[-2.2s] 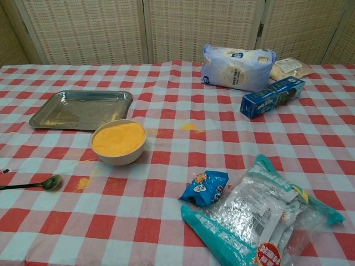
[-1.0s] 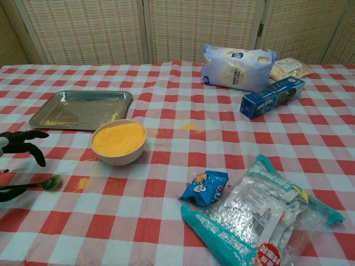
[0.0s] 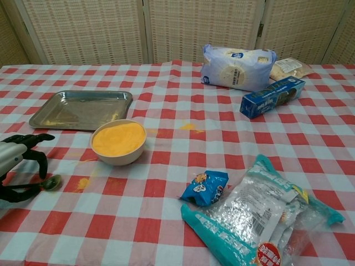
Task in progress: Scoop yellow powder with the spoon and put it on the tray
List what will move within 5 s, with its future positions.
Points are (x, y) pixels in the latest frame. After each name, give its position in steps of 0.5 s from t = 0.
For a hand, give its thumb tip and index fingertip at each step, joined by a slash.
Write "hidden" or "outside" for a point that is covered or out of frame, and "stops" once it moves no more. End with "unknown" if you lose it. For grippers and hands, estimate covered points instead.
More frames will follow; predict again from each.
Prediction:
dark long-handled spoon: (32, 185) (31, 186) (27, 178) (20, 158) (45, 136) (87, 127) (98, 130) stops
left robot hand: (41, 188)/(43, 178) (41, 187)/(40, 182) (35, 182)/(35, 177) (28, 161)/(28, 156) (51, 139)/(51, 134) (90, 131)/(92, 126) (96, 134)/(105, 123) (87, 127)/(99, 114) (76, 114)/(87, 107) (78, 104)/(85, 102) (71, 112)/(76, 111)

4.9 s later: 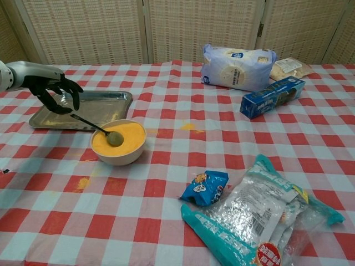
dark long-handled spoon: (98, 129) (98, 129) (98, 129) (99, 129) (100, 129) (100, 131) (100, 131) (100, 130) (100, 128) (102, 120) (106, 121)
left robot hand: (72, 110)/(77, 110) (70, 115)/(74, 115) (70, 117)/(73, 115) (71, 118)/(73, 116) (73, 118)/(75, 117) (74, 119)/(76, 118) (73, 120)/(76, 119) (72, 121)/(74, 120) (72, 118)/(74, 117) (71, 111)/(74, 109) (74, 110)/(77, 108)

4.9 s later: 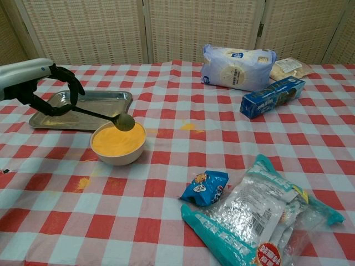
dark long-handled spoon: (103, 117) (110, 129) (106, 121) (102, 117) (105, 134) (98, 125) (102, 116) (102, 116) (108, 127) (105, 133) (99, 124)
left robot hand: (71, 107)/(73, 105) (81, 117)/(83, 114) (77, 110)/(80, 108) (74, 108)/(77, 105) (75, 125)/(78, 122) (72, 115)/(74, 112) (75, 107)/(77, 104) (75, 108)/(77, 105) (80, 124)/(82, 121) (75, 126)/(78, 123) (71, 111)/(74, 108)

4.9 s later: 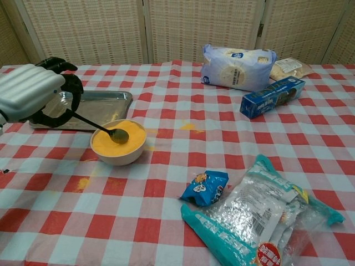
dark long-handled spoon: (99, 127) (100, 112) (103, 122) (102, 130) (97, 130) (94, 136) (90, 125) (94, 112) (82, 97) (66, 81) (80, 101)
left robot hand: (70, 114)/(73, 111) (73, 101)/(76, 99) (75, 115)/(78, 112) (73, 122)/(76, 120) (66, 118)/(69, 115) (64, 125)/(66, 123) (63, 115)/(65, 112) (64, 103)/(67, 100) (49, 90)/(52, 87) (37, 76)/(40, 73) (55, 98)/(58, 95)

